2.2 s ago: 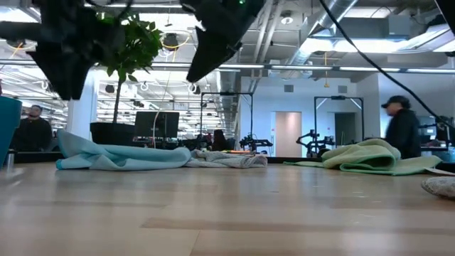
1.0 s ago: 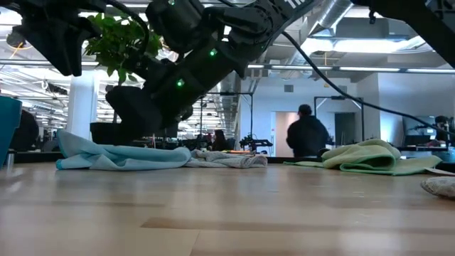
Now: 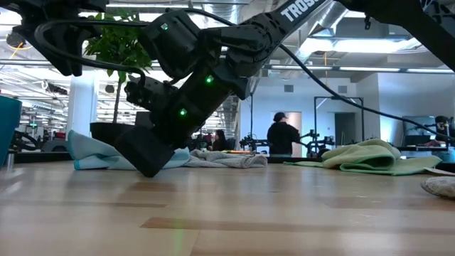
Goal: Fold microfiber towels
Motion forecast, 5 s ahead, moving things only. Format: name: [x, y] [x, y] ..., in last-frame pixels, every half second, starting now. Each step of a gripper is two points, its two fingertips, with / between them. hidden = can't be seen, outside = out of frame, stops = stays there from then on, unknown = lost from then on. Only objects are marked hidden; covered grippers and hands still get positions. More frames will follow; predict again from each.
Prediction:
robot's right gripper: [141, 163]/[145, 159] [139, 160]/[140, 160] [136, 166]/[147, 157] [139, 164]/[147, 159] [135, 166]/[147, 156] [138, 155]/[151, 147] [148, 165]/[160, 157] [138, 158]/[150, 150] [142, 159]/[154, 152] [147, 163]/[158, 156] [153, 159]/[154, 159]

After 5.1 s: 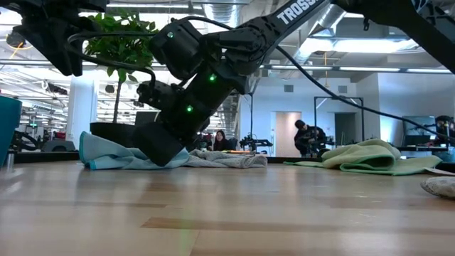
robot's left gripper: [79, 76]/[70, 76] [79, 76]/[70, 76] [85, 74]/[76, 73] [93, 112]/[86, 114] [102, 151]/[97, 154] [102, 166]/[97, 171] [100, 169]/[95, 174] [98, 170]/[94, 175] [98, 170]/[94, 175] [97, 171]/[92, 176] [95, 173]/[88, 177]
robot's right gripper: [152, 159]/[153, 159] [148, 146]/[149, 145] [152, 151]/[152, 151] [152, 150]/[152, 150] [153, 141]/[153, 140] [153, 141]/[153, 141] [153, 140]/[154, 140] [150, 140]/[150, 140] [154, 146]/[154, 146] [176, 157]/[176, 156] [188, 161]/[189, 161]

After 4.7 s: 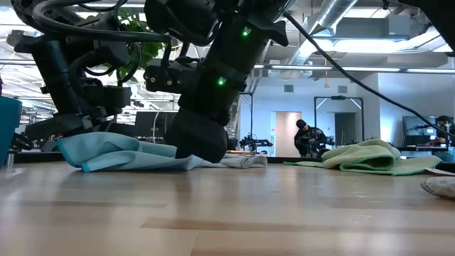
light blue microfiber towel: [125, 154] [124, 155] [128, 158] [128, 159] [127, 159] [121, 159] [118, 159] [118, 160] stops
robot's left gripper: [97, 172]/[91, 176] [97, 171]/[90, 176] [87, 172]/[82, 173] [88, 171]/[84, 172] [94, 169]/[91, 170] [100, 139]/[97, 140] [90, 126]/[90, 126] [95, 122]/[94, 123] [125, 115]/[118, 117] [115, 161]/[106, 168] [103, 165]/[92, 169]
robot's right gripper: [179, 158]/[179, 158] [189, 161]/[189, 161] [203, 166]/[203, 165] [205, 169]/[206, 162] [195, 143]/[199, 126] [208, 136]/[208, 120] [258, 111]/[254, 98] [272, 48]/[271, 43] [283, 35]/[281, 32] [284, 34]/[282, 31] [282, 38]/[281, 35]

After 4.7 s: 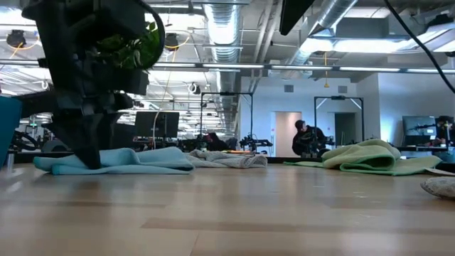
light blue microfiber towel: [116, 161] [114, 162] [110, 160] [89, 148] [37, 135] [24, 136] [11, 136] hidden hidden hidden hidden
teal plastic pot: [6, 129] [6, 129] [6, 129] [6, 129] [6, 129] [5, 125] [4, 121] [4, 119] [4, 119] [4, 122] [5, 124]
robot's left gripper: [109, 165]/[100, 171] [102, 173]/[89, 179] [91, 180]/[90, 180] [77, 133]/[77, 133] outside outside outside outside outside outside outside
robot's right gripper: [284, 35]/[282, 32] [282, 38]/[281, 35] [283, 38]/[281, 34] [283, 38]/[281, 34] [281, 37]/[280, 34] [275, 35]/[276, 33] [270, 33]/[272, 32] stops

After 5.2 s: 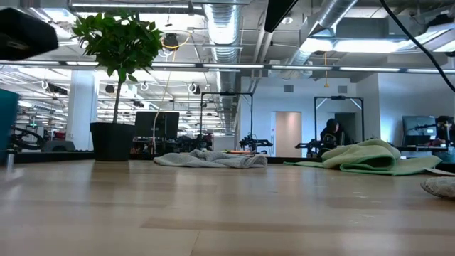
teal plastic pot: [5, 125] [16, 140] stops
robot's left gripper: outside outside outside outside outside outside outside outside outside outside [14, 14]/outside
robot's right gripper: [267, 31]/[269, 32] [268, 31]/[269, 32] [303, 15]/[300, 19] [339, 61]/[351, 60] [354, 146]/[367, 139] [374, 174]/[386, 166] [374, 180]/[385, 175] [372, 180]/[381, 178] [331, 170]/[340, 177] [302, 153]/[308, 167] [318, 170]/[329, 170]

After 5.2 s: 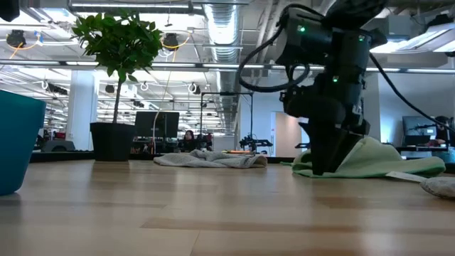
green microfiber towel: [366, 161] [350, 167] [348, 167] [348, 167] [348, 167] [348, 166] [343, 150] [316, 128] [301, 114] [296, 106] [295, 106]
robot's left gripper: [15, 14]/outside [16, 15]/outside [19, 15]/outside [20, 14]/outside [21, 14]/outside [20, 14]/outside [34, 14]/outside [107, 42]/[97, 36] [196, 77]/[193, 79] [208, 102]/[205, 107] [224, 104]/[222, 107]
robot's right gripper: [320, 185]/[332, 182] [291, 168]/[300, 177] [281, 159]/[286, 166] [281, 167]/[276, 161] [277, 191]/[275, 179] [277, 185]/[277, 183] [273, 132]/[273, 132] [274, 44]/[274, 44] [276, 24]/[276, 24] [274, 1]/[274, 2] [272, 9]/[272, 9]

